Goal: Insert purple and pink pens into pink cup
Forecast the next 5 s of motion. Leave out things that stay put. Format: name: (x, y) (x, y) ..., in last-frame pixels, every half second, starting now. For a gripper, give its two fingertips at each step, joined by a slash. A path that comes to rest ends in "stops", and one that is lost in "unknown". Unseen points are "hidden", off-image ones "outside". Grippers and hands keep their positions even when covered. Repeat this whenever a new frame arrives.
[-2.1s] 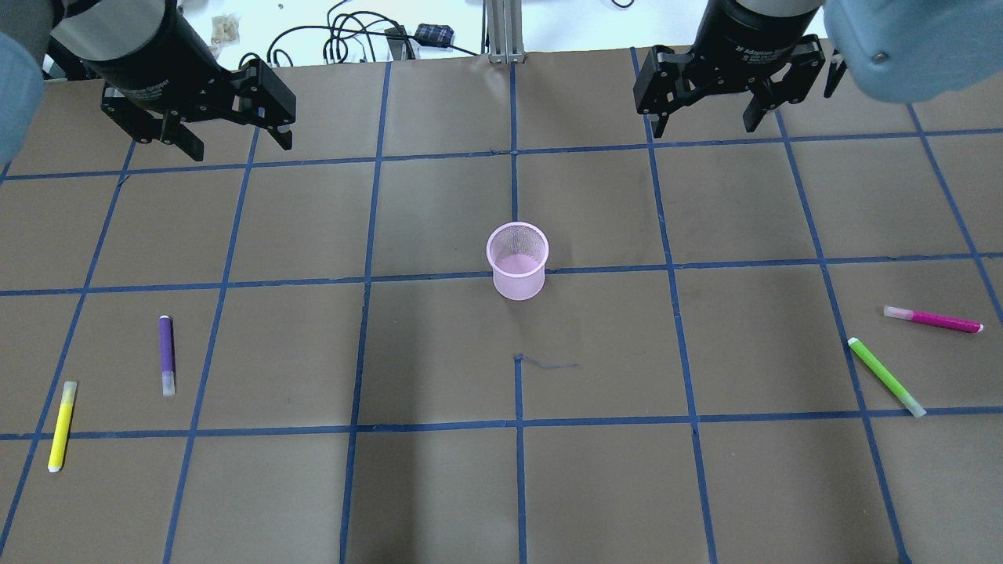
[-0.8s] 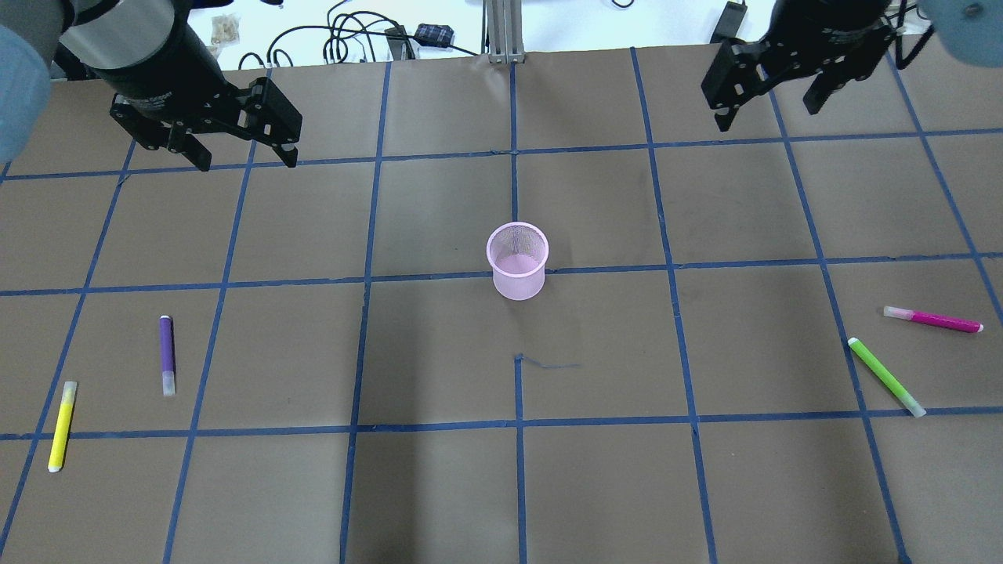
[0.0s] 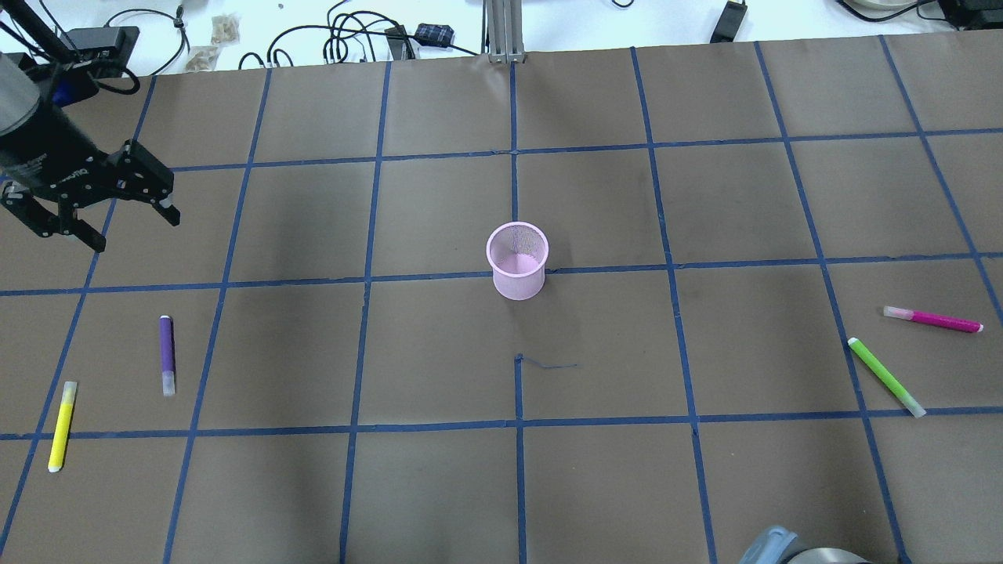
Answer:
purple pen: (166, 356) (166, 356) (166, 356) (166, 356) (166, 356) (166, 356) (166, 353) (166, 351) (164, 344) (163, 338) (168, 330)
pink pen: (934, 320) (934, 320) (934, 320) (934, 320) (934, 320) (935, 319) (952, 304) (970, 289) (947, 233) (833, 173) (685, 177)
robot's left gripper: (108, 246)/(177, 222) (125, 283)/(182, 257) (118, 313)/(176, 294) (122, 329)/(174, 309) (143, 331)/(180, 315) (149, 332)/(182, 317) (159, 330)/(176, 322) (160, 326)/(170, 322) (156, 318)/(166, 314) (154, 310)/(164, 305) (159, 301)/(169, 296)
robot's right gripper: outside outside outside outside (972, 344)/(962, 291) (963, 341)/(956, 294) (961, 321)/(960, 306) (996, 296)/(994, 282) (1001, 225)/(1001, 209) (869, 169)/(867, 153) (705, 174)/(706, 158)

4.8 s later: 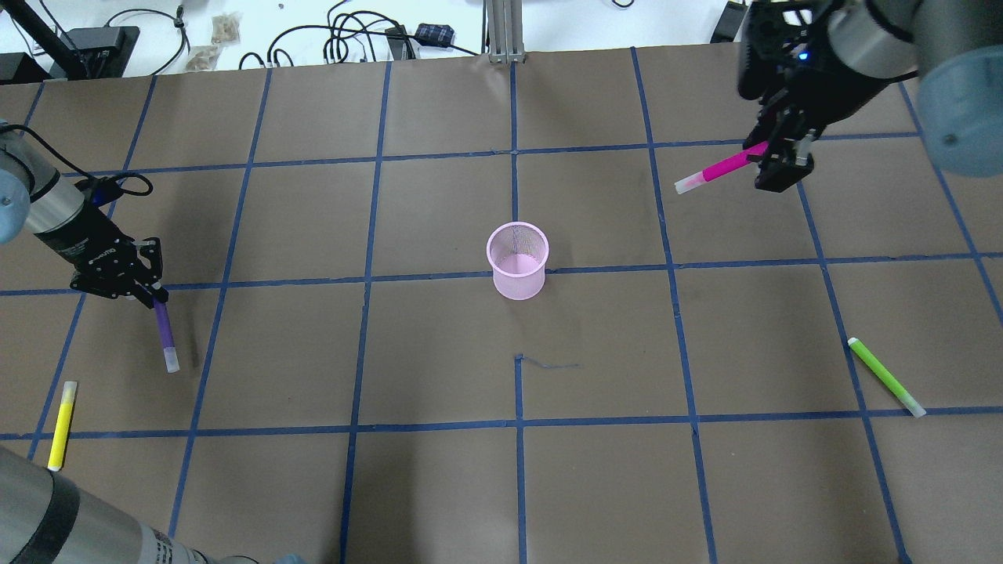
purple pen: (165, 332) (172, 325) (173, 321) (175, 324) (175, 315) (191, 286) (222, 247) (337, 178) (430, 168) (503, 209) (513, 214)
pink pen: (726, 166) (607, 196) (531, 205) hidden hidden hidden (522, 263) stops
robot's left gripper: (156, 304)/(166, 300) (161, 297)/(171, 292) (162, 292)/(171, 287) (166, 294)/(175, 289) (164, 282)/(174, 277) (163, 253)/(173, 248) (212, 205)/(221, 199) (314, 136)/(324, 130) (434, 143)/(445, 137) (489, 173)/(500, 170) (497, 172)/(509, 171)
robot's right gripper: (752, 165)/(752, 149) (622, 197)/(623, 181) (553, 206)/(554, 191) (555, 229)/(555, 215) (543, 247)/(543, 233) (540, 255)/(540, 212) (594, 183)/(606, 116) (707, 148)/(754, 91) (705, 140)/(786, 118) (676, 143)/(761, 139) (670, 145)/(755, 142)

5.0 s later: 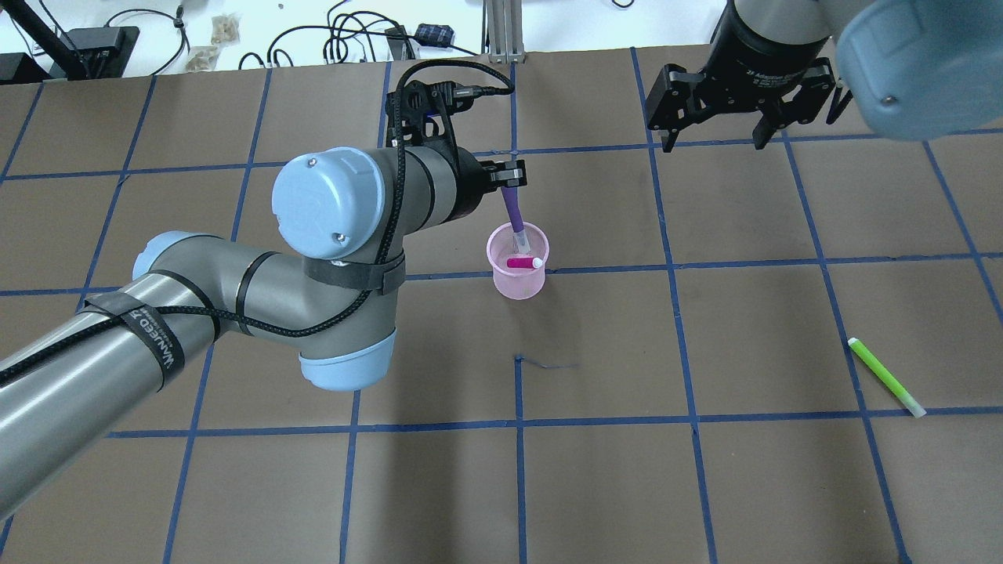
purple pen: (514, 215) (501, 199) (499, 206) (503, 227) (511, 243) stops
robot's left gripper: (498, 173)/(510, 171) (485, 159)/(496, 158) (483, 166)/(495, 165) (491, 190)/(502, 190) (488, 199)/(507, 198) (445, 178)/(499, 172) (334, 138)/(399, 124) (184, 182)/(258, 178) (207, 184)/(290, 182) (222, 169)/(305, 168) (195, 172)/(278, 174)

